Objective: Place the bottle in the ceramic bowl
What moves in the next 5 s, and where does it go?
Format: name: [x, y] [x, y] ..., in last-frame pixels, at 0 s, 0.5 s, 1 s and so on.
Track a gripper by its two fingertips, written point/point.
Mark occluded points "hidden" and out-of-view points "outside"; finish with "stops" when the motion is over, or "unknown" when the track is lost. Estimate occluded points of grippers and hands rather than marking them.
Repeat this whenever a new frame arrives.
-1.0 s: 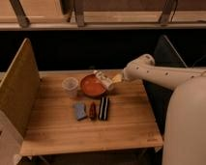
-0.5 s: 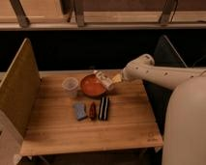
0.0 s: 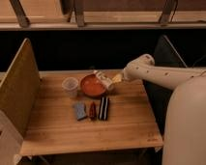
clear plastic bottle: [104, 81] [104, 81] [104, 81] [104, 81] [104, 80] [102, 79] [100, 78] [97, 79] [95, 81] stops
robot's right gripper: [113, 82]/[131, 77] [113, 82]/[131, 77] [113, 81]/[131, 76] [104, 79]/[120, 70] [101, 83]/[116, 76] [101, 85]/[109, 81] [101, 80]/[102, 79] [95, 83]/[96, 82] [92, 85]/[97, 81] [89, 87]/[101, 78] [88, 87]/[102, 78]

